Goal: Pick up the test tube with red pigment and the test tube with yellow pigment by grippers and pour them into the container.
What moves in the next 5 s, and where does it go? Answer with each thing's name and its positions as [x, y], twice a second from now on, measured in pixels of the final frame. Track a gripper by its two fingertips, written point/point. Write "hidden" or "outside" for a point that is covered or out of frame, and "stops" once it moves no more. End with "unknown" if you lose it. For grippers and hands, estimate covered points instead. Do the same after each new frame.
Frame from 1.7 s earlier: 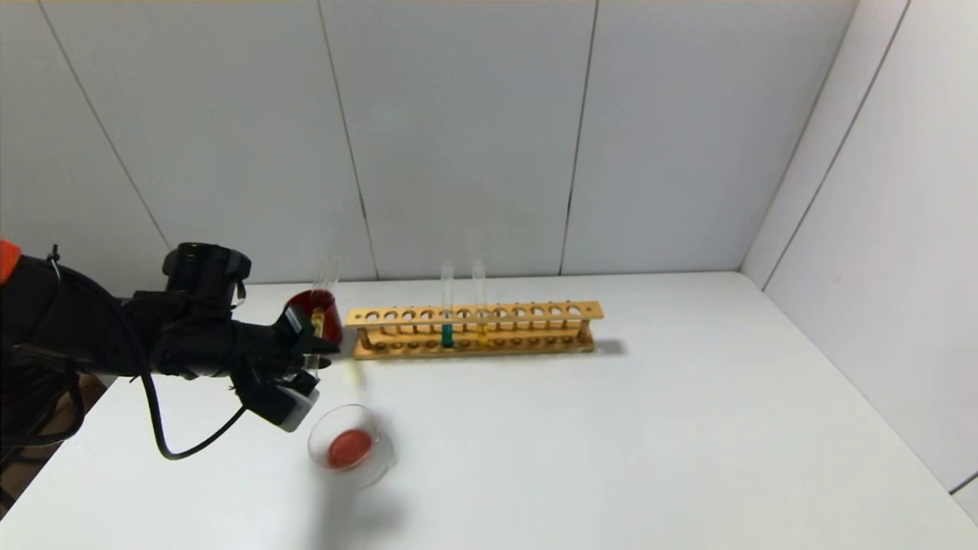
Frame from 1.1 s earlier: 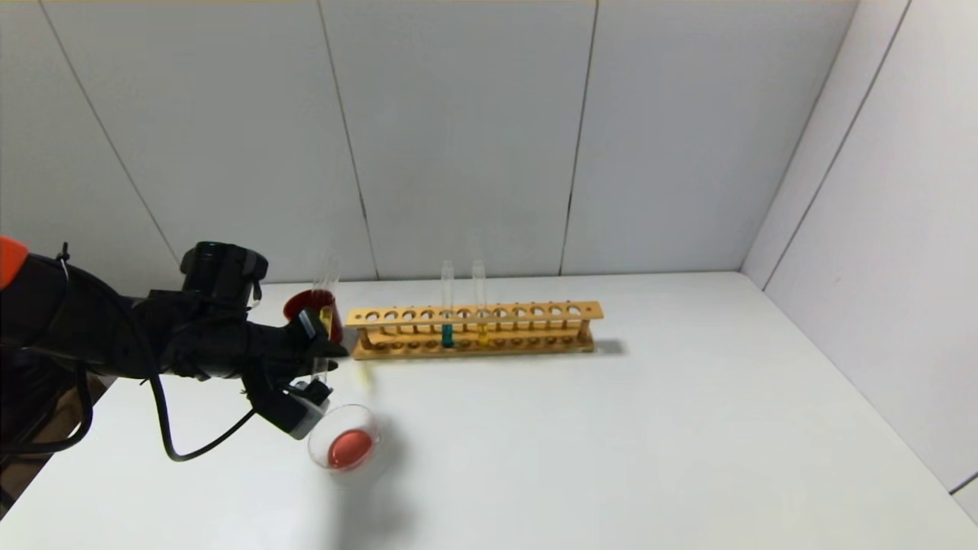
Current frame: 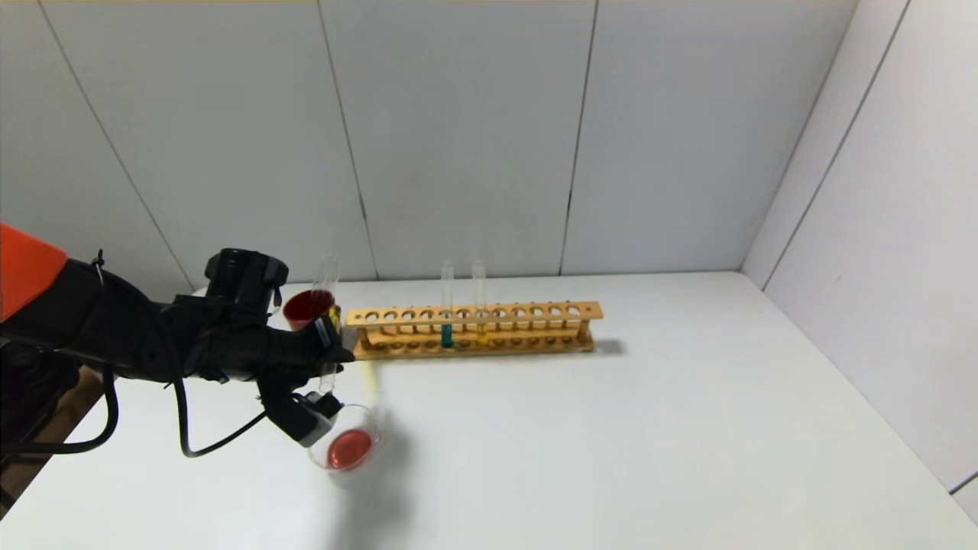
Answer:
test tube with yellow pigment: [330, 348] [333, 344] [336, 341] [342, 336] [344, 332] [344, 330] [344, 331] [346, 335] [348, 340] [352, 333] [352, 331]
robot's left gripper: [342, 358]/[334, 365] [341, 360]/[332, 366] [346, 352]/[338, 358] [354, 349]/[345, 354] [353, 345]/[345, 350] [354, 342]/[345, 346] [353, 343]/[345, 347] [356, 347]/[347, 352] [356, 355]/[347, 359] [362, 347]/[353, 350] [363, 343]/[354, 346]

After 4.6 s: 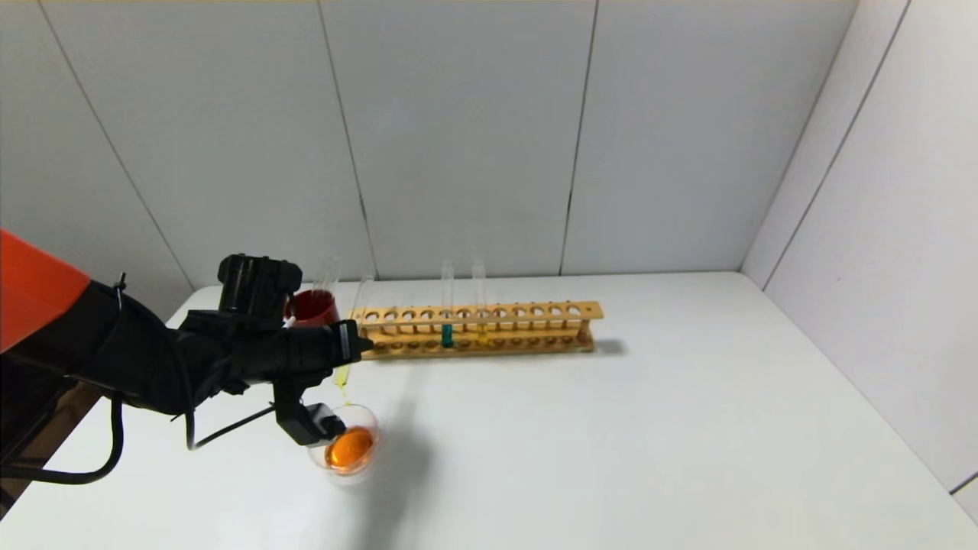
test tube with yellow pigment: [353, 332] [351, 330] [350, 329] [347, 331] hidden [271, 258] [256, 249] [251, 245] [272, 257] [292, 270] [308, 278]
robot's left gripper: [363, 345]/[354, 347] [363, 345]/[354, 347] [362, 347]/[353, 349] [366, 341]/[358, 349] [320, 306]/[321, 318] [295, 251]/[305, 261] [244, 210]/[255, 213] [252, 226]/[262, 228] [272, 234]/[281, 235] [286, 246]/[294, 247] [290, 255]/[300, 256]

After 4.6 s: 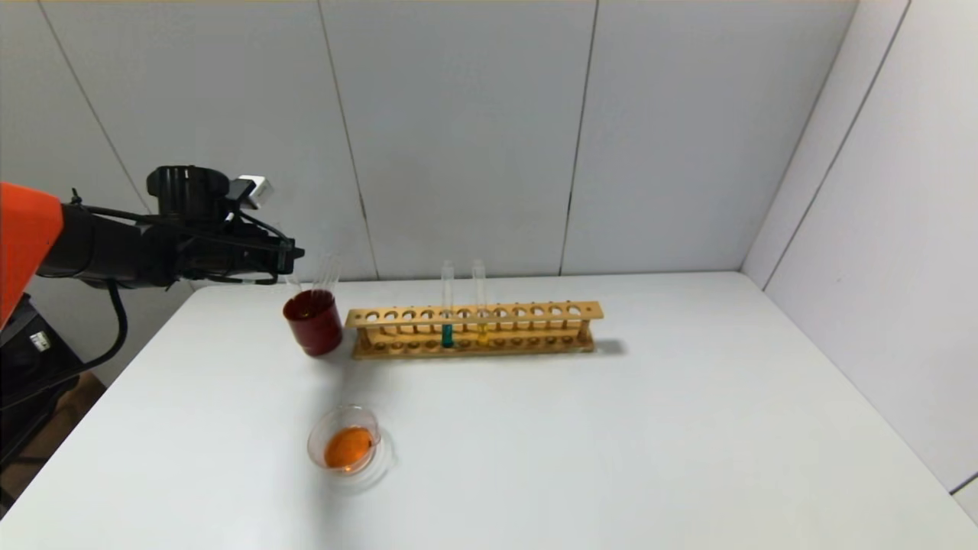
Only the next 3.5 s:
test tube with yellow pigment: [296, 272] [311, 279] [321, 286] stops
robot's left gripper: [287, 249]/[296, 250] [289, 256]/[301, 257] [272, 243]/[315, 248] [190, 168]/[261, 179] outside/[96, 142] outside outside outside

